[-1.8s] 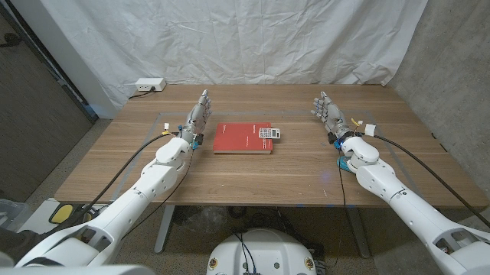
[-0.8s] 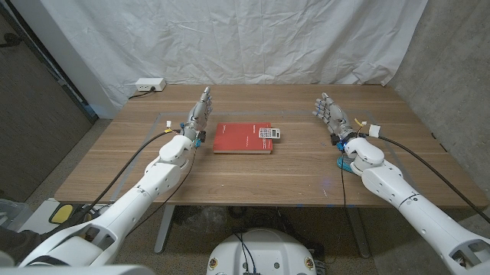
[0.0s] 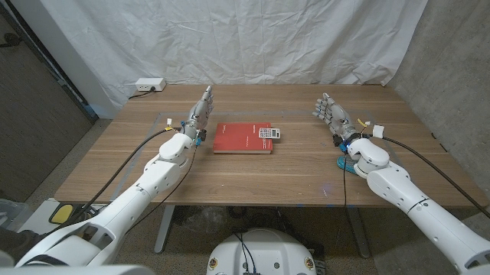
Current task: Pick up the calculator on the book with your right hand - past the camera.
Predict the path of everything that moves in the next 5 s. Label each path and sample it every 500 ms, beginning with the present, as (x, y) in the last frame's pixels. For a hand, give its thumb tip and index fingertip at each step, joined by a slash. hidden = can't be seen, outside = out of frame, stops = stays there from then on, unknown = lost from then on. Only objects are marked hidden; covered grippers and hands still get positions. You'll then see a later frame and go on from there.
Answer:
right robot hand: (325, 94)/(318, 100) (327, 94)/(320, 100) (328, 94)/(321, 100) (328, 96)/(322, 102) (326, 97)/(321, 104) (324, 99)/(318, 106) (320, 102)/(314, 111) (318, 104)/(312, 113) (316, 106)/(310, 116) (313, 108)/(308, 118) (311, 112)/(307, 122)

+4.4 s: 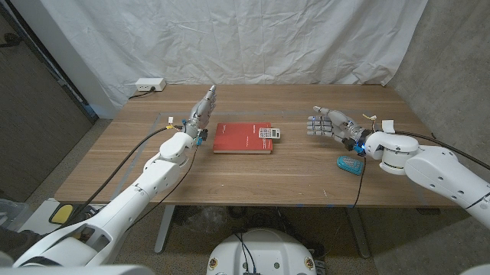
left robot hand: (214, 86)/(215, 94) (216, 85)/(217, 93) (218, 82)/(219, 90) (221, 78)/(222, 86) (223, 77)/(224, 84) (224, 76)/(224, 84) (220, 76)/(220, 84) (217, 78)/(218, 85) (216, 80)/(217, 86) stops
right robot hand: (314, 108)/(309, 118) (312, 111)/(307, 121) (310, 116)/(306, 126) (310, 120)/(306, 130) (307, 121)/(304, 131) (303, 121)/(301, 130) (300, 122)/(299, 131) (297, 124)/(296, 132) (292, 125)/(293, 132) (289, 125)/(290, 132) (287, 125)/(289, 133)

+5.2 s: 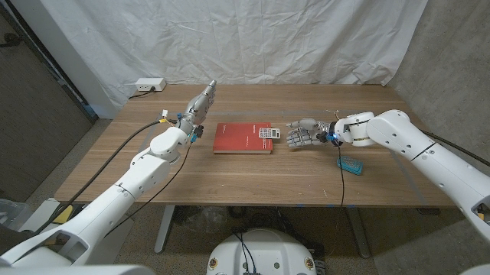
right robot hand: (286, 125)/(289, 133) (284, 125)/(287, 133) (281, 125)/(285, 133) (278, 126)/(282, 134) (276, 128)/(280, 134) (275, 129)/(278, 135) (274, 130)/(277, 135) stops

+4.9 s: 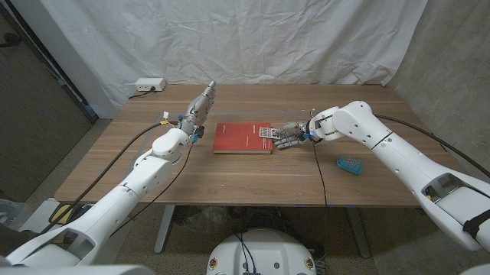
small white calculator: (270, 133) (269, 132) (269, 132) (269, 132) (269, 130) (269, 129) (269, 126) (269, 122) (270, 118) (271, 115) (272, 111)
right robot hand: (273, 134)/(274, 137) (272, 133)/(273, 137) (272, 132)/(273, 136) (271, 130)/(272, 136) (271, 129)/(272, 134) (271, 127)/(272, 133) (272, 124)/(272, 130) (272, 120)/(273, 125) (273, 117)/(274, 122) (274, 113)/(275, 119) (275, 110)/(276, 115)

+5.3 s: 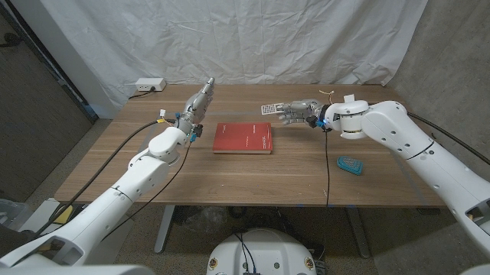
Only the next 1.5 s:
small white calculator: (273, 108) (274, 104) (274, 99) (273, 95)
right robot hand: (276, 108)/(277, 113) (278, 103)/(279, 108) (277, 98)/(278, 103) (277, 95)/(278, 100)

